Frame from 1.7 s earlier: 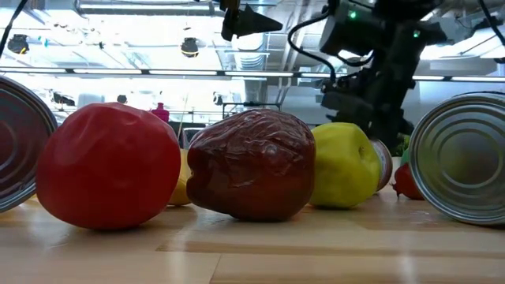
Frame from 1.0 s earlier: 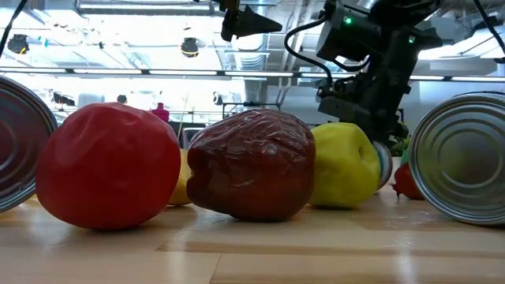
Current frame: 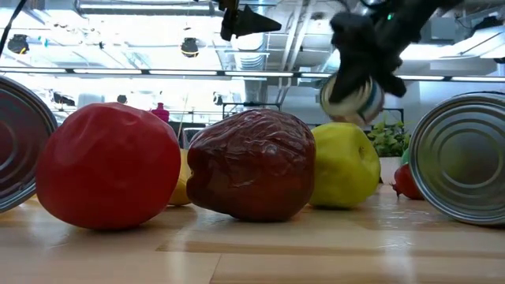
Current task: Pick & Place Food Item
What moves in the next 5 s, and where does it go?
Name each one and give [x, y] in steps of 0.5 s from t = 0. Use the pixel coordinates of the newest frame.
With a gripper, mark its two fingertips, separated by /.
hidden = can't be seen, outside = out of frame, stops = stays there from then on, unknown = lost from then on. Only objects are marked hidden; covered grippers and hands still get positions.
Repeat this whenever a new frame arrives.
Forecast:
small tin can: [352, 98] [340, 67] [330, 47] [315, 48] [280, 74] [243, 94] hidden hidden hidden hidden hidden
robot's left gripper: [281, 27]/outside [275, 20]/outside [273, 20]/outside [266, 32]/outside [242, 25]/outside [224, 19]/outside [222, 25]/outside stops
robot's right gripper: [330, 102]/[340, 112] [318, 48]/[326, 63] [312, 44]/[318, 58] [304, 42]/[309, 55] [263, 70]/[269, 81] [222, 103]/[230, 109] [215, 133]/[224, 134] [222, 140]/[231, 140] [224, 144]/[233, 143] [221, 146]/[230, 145] [225, 105]/[232, 109]

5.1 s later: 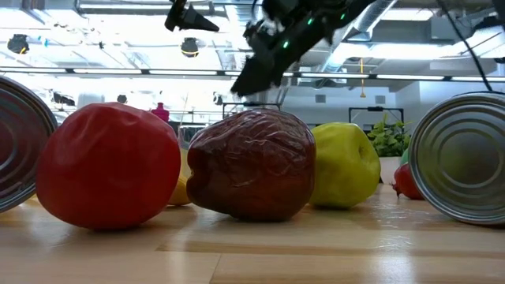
robot's left gripper: [220, 29]/outside [220, 44]/[239, 19] [210, 78]/[230, 59] [206, 83]/[227, 68] [224, 115]/[238, 104] [238, 126]/[247, 123] [234, 137]/[236, 134] [237, 146]/[240, 145] [230, 153]/[231, 154] [232, 141]/[234, 141] [231, 111]/[233, 112]
robot's right gripper: [231, 90]/[237, 95] [263, 37]/[263, 39] [301, 32]/[301, 32] [336, 33]/[336, 33] [358, 26]/[358, 26] [368, 33]/[368, 33] [370, 38]/[370, 38] stops

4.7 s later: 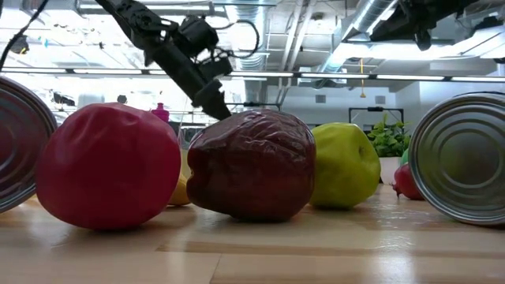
robot's left gripper: [231, 124]/[234, 125] [231, 102]/[232, 102] [227, 66]/[227, 66] [224, 48]/[224, 48] stops
robot's right gripper: [371, 39]/[371, 39] [371, 41]/[371, 41] [368, 47]/[368, 47] [345, 71]/[345, 71] [317, 95]/[317, 95] [293, 113]/[293, 113] [284, 117]/[286, 118] [273, 102]/[297, 124] [270, 101]/[299, 126] [283, 118]/[312, 137] [277, 124]/[306, 141]

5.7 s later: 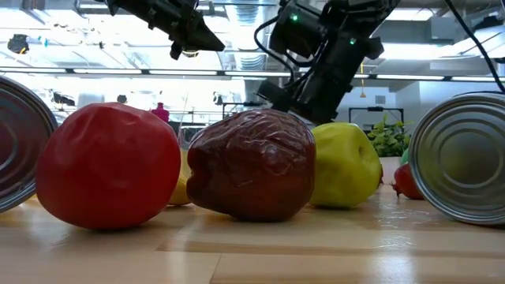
small orange-red tomato: hidden hidden hidden [302, 140] [306, 133] [312, 121] [318, 110] hidden hidden hidden hidden
bright red apple: [353, 172] [370, 172] [371, 172] [366, 173] stops
robot's right gripper: [267, 160]/[299, 176] [271, 164]/[304, 181] [273, 165]/[301, 180] [273, 159]/[295, 171] [274, 99]/[290, 113] [289, 87]/[304, 98] [305, 103]/[319, 110] [304, 133]/[319, 137] [299, 147]/[316, 150] [294, 139]/[313, 144] [296, 94]/[313, 104]

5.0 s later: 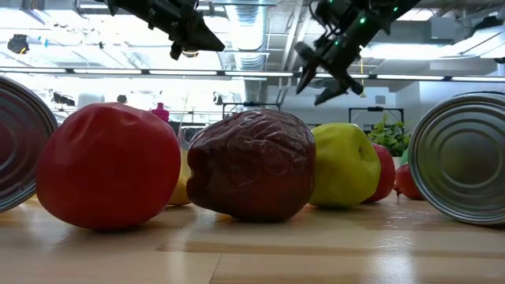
red radish: [412, 181] [412, 181] [412, 181] [412, 181] [412, 181] [412, 181] [412, 181] [412, 181] [412, 181] [412, 180] [410, 171]
robot's right gripper: [296, 94]/[313, 104] [294, 86]/[311, 98] [294, 85]/[311, 97] [286, 72]/[300, 92] [366, 67]/[362, 96] [403, 83]/[376, 100] [396, 103]/[371, 117] [415, 166]/[387, 169] [425, 181]/[395, 183] [427, 181]/[400, 182] [422, 177]/[403, 179]

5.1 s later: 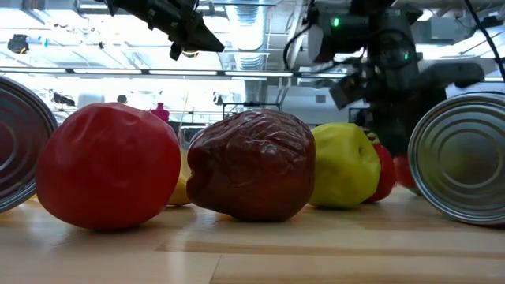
red radish: [410, 170] [363, 114] [322, 101] [286, 115] hidden hidden hidden hidden hidden hidden hidden
robot's right gripper: [418, 168]/[400, 171] [365, 104]/[362, 111] [305, 70]/[309, 78] [280, 110]/[286, 115] [275, 132]/[283, 135] [273, 130]/[285, 134] [275, 89]/[283, 96] [287, 37]/[290, 45] [300, 39]/[304, 49] [353, 65]/[360, 74] [409, 75]/[420, 83]

